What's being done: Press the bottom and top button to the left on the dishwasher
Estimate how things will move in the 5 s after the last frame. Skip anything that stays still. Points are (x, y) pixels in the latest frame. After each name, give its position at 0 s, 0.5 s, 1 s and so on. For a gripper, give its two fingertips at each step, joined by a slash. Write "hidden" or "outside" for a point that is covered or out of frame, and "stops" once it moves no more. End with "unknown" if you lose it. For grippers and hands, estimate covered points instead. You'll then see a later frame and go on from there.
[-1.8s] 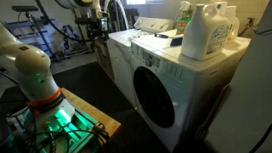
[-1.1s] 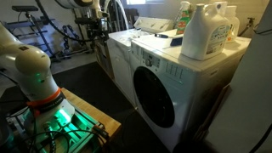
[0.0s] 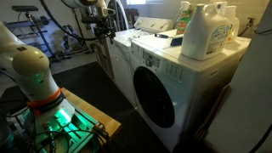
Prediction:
gripper: (112, 44)/(102, 43) (124, 50)/(116, 48) (129, 59)/(126, 57) (134, 61)/(134, 60) (135, 60)/(134, 60) (138, 63)/(138, 62) (141, 63)/(141, 63) (142, 63)/(142, 63) (141, 64)/(141, 64) (136, 63)/(136, 63) (138, 56)/(138, 56)

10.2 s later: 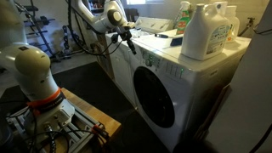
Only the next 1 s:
gripper: (135, 54)/(135, 54) (130, 50)/(128, 49) (132, 44)/(126, 42)

